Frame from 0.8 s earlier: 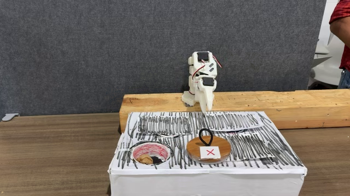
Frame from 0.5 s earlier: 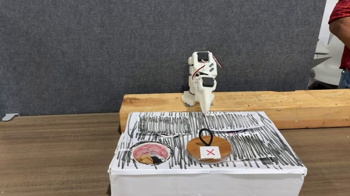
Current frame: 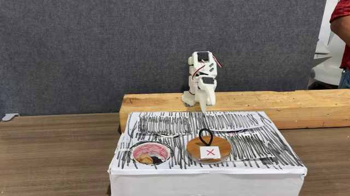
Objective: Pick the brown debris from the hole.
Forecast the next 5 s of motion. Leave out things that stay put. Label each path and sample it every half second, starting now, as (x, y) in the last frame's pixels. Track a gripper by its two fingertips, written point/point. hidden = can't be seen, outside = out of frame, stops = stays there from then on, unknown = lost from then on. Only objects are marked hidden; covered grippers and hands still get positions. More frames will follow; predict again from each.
white robot gripper: (204, 113)/(212, 105) (204, 111)/(209, 105) (182, 104)/(187, 103) (159, 98)/(165, 101) (137, 91)/(143, 99) (145, 124)/(153, 121) (151, 143)/(157, 134) (151, 153)/(158, 143) (151, 160)/(156, 149) (142, 158)/(150, 147) (143, 162)/(152, 153)

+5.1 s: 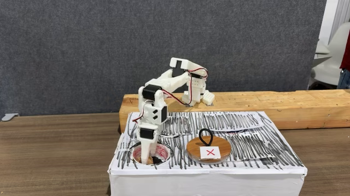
brown crumpled debris: (145, 162) (145, 161) (148, 157) (145, 144) (149, 117) (160, 78) (165, 60) (169, 41) (177, 34) (168, 122) (183, 119)
white robot gripper: (144, 164)/(153, 155) (144, 164)/(153, 155) (149, 159)/(152, 156) (149, 147)/(151, 145) (153, 121)/(155, 120) (164, 82)/(166, 81) (169, 63)/(171, 63) (174, 44)/(176, 45) (180, 36)/(184, 38) (182, 27)/(182, 37) (182, 26)/(182, 36)

